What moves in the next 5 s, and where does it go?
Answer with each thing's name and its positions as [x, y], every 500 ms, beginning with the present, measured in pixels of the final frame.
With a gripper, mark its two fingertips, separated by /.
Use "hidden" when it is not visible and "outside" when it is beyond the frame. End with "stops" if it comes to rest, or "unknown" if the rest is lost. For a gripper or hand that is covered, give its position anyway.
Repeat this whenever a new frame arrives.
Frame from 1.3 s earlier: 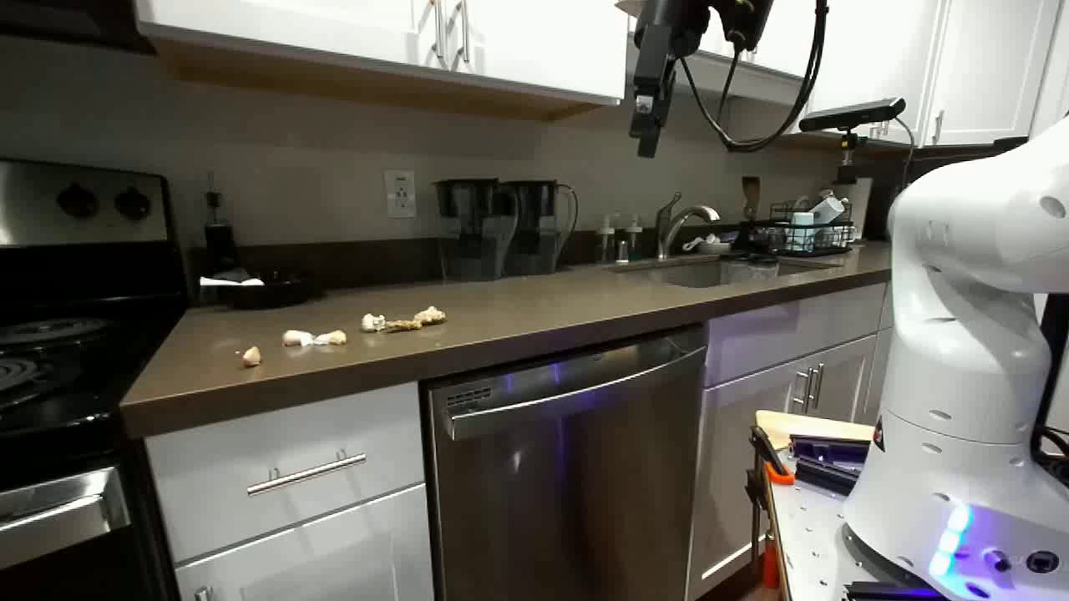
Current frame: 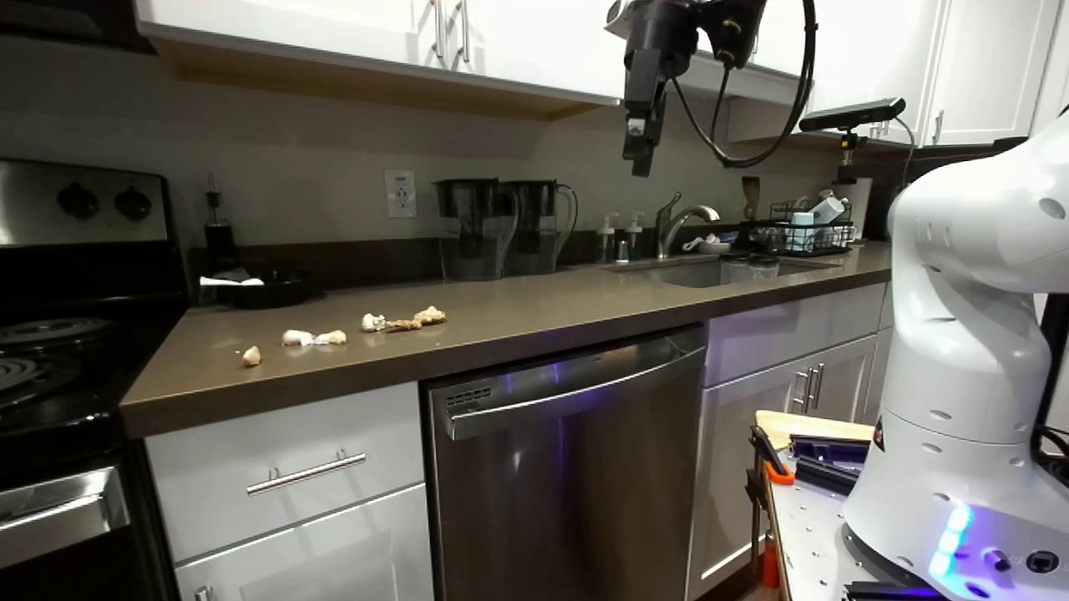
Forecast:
gripper: [640, 178]/[631, 164] [597, 261]/[582, 254] [593, 340]/[582, 347] [583, 358]/[574, 366] [518, 506]/[504, 556] outside outside outside outside outside outside

